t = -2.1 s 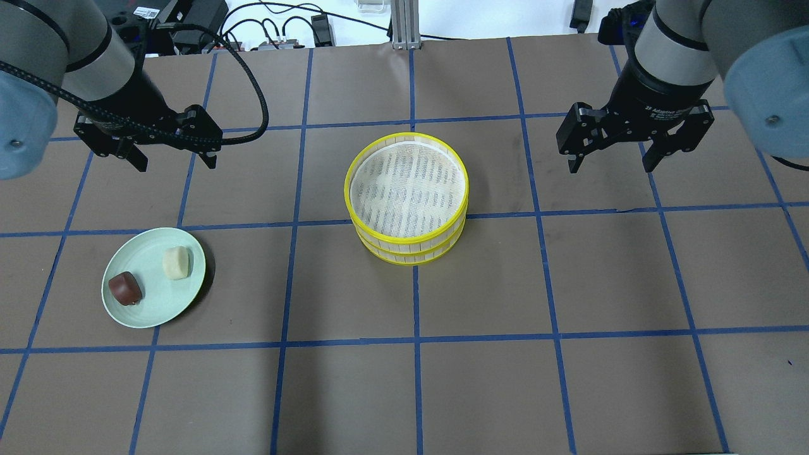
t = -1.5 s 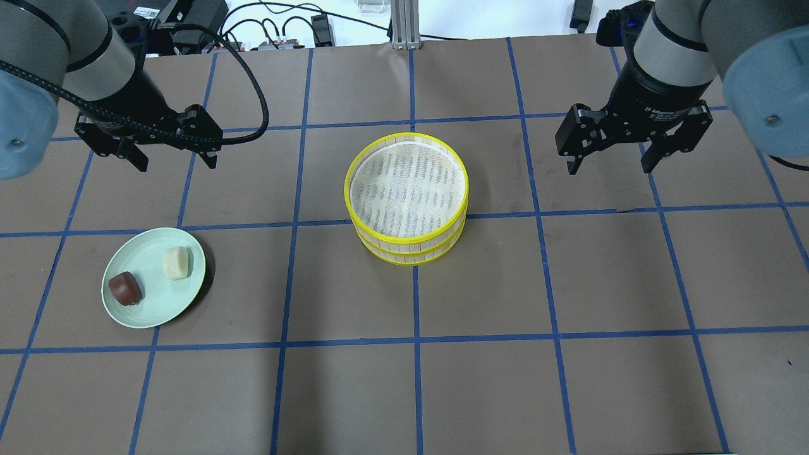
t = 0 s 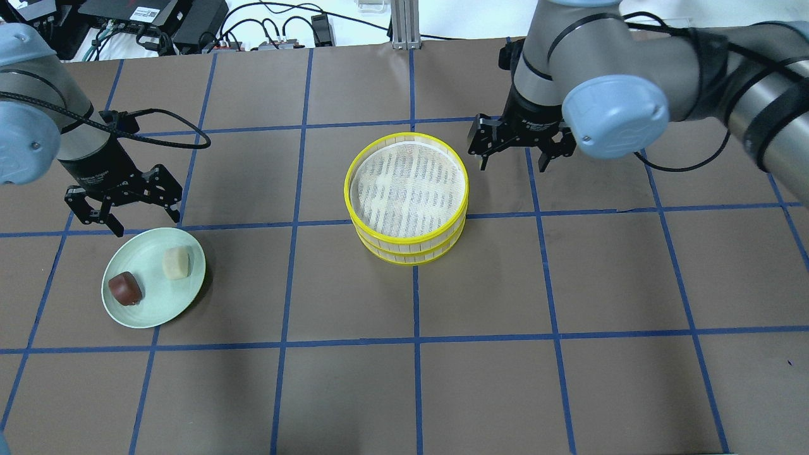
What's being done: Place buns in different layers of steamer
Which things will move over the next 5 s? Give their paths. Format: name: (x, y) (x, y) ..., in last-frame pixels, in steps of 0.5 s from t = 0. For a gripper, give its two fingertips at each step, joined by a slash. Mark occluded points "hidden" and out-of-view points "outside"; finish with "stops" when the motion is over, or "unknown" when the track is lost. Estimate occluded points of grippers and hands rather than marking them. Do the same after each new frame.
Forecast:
yellow-rimmed steamer layer: (406, 193) (406, 193) (406, 193) (406, 193) (405, 189) (405, 182) (414, 179) (456, 180) (498, 181) (530, 180) (547, 181)
white bun: (176, 263) (176, 263) (176, 263) (176, 263) (175, 263) (174, 263) (170, 255) (174, 230) (178, 205) (244, 188) (308, 176)
robot's left gripper: (125, 233)/(177, 220) (137, 248)/(186, 237) (149, 258)/(197, 247) (155, 263)/(199, 254) (150, 259)/(194, 251) (155, 261)/(190, 254) (162, 257)/(168, 256) (145, 228)/(150, 228) (173, 200)/(177, 199) (233, 183)/(236, 182) (304, 168)/(307, 167)
robot's right gripper: (487, 164)/(541, 166) (458, 176)/(507, 180) (454, 179)/(498, 185) (455, 183)/(479, 188) (460, 186)/(473, 189) (464, 189)/(469, 190) (464, 186)/(468, 187) (489, 184)/(494, 185) (566, 181)/(571, 181) (611, 174)/(617, 174) (620, 176)/(626, 176)

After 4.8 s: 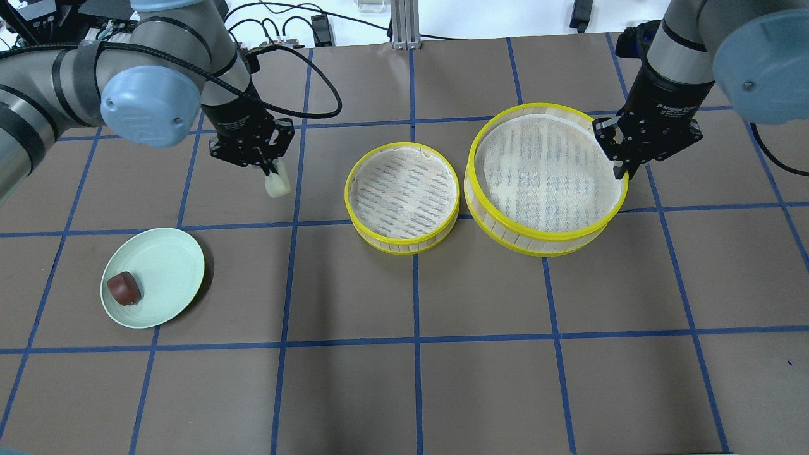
yellow-rimmed steamer layer: (546, 179) (548, 182) (550, 184) (553, 185) (554, 186) (547, 176) (487, 153) (420, 158) (405, 168) (398, 176) (398, 178)
white bun: (277, 179) (339, 173) (381, 176) (384, 186) (372, 192) (372, 192) (372, 192) hidden hidden hidden hidden
robot's left gripper: (268, 175)/(272, 174) (332, 164)/(335, 163) (382, 168)/(385, 167) (381, 182)/(396, 174) (365, 179)/(405, 158) (321, 172)/(367, 155) (209, 178)/(260, 162) (117, 205)/(171, 188) (92, 238)/(146, 222) (108, 256)/(158, 241) (115, 271)/(162, 260)
robot's right gripper: (619, 174)/(625, 174) (621, 177)/(627, 177) (622, 178)/(628, 178) (627, 179)/(633, 179) (627, 179)/(633, 179) (622, 173)/(628, 174) (561, 160)/(566, 161) (482, 169)/(487, 171) (459, 179)/(464, 180) (459, 185)/(463, 186) (457, 185)/(461, 186)

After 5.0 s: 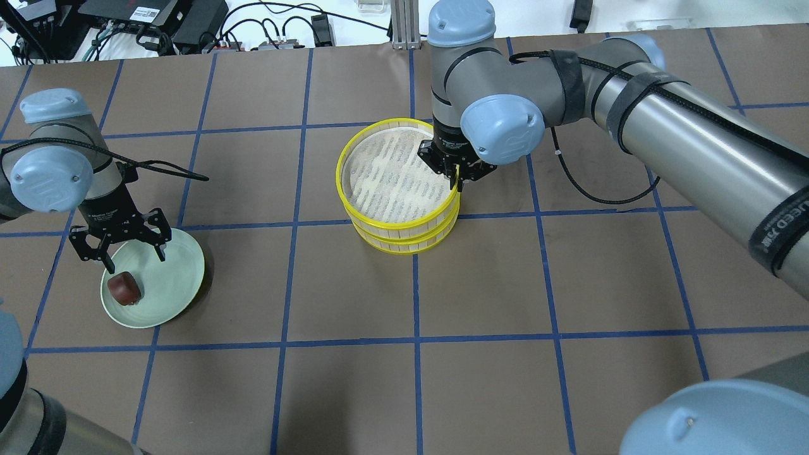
brown bun: (124, 288) (124, 288) (124, 288) (123, 286) (114, 270) (131, 233) (200, 195) (283, 165) (360, 146) (377, 152) (364, 162)
robot's left gripper: (115, 271)/(162, 260) (113, 279)/(160, 269) (110, 285)/(141, 280) (113, 284)/(129, 282) (109, 268)/(112, 268) (114, 229)/(117, 228) (186, 190)/(188, 190) (275, 161)/(278, 160) (354, 141)/(356, 140) (388, 147)/(391, 144) (378, 156)/(400, 140)
robot's right gripper: (457, 185)/(461, 186) (457, 186)/(461, 187) (456, 185)/(463, 187) (452, 177)/(466, 180) (467, 140)/(506, 151) (532, 112)/(592, 126) (561, 130)/(627, 142) (565, 134)/(633, 143) stops

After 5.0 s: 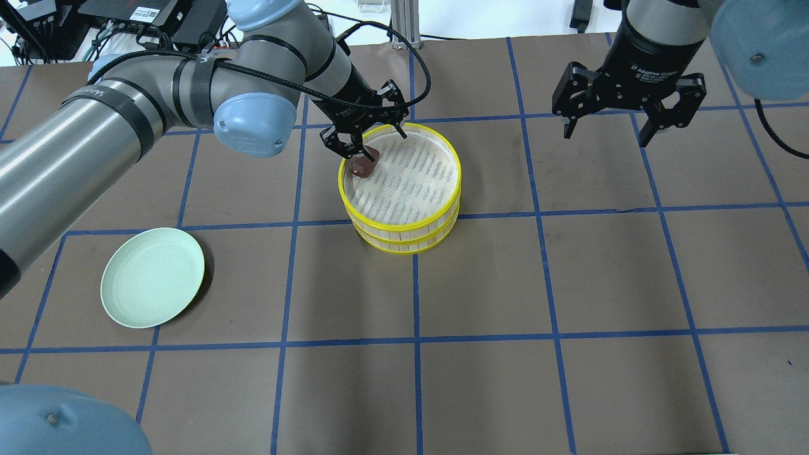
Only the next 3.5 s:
robot's left gripper: (378, 156)/(400, 140) (336, 156)/(377, 132) (264, 162)/(317, 148) (183, 175)/(244, 163) (164, 176)/(230, 165) stops

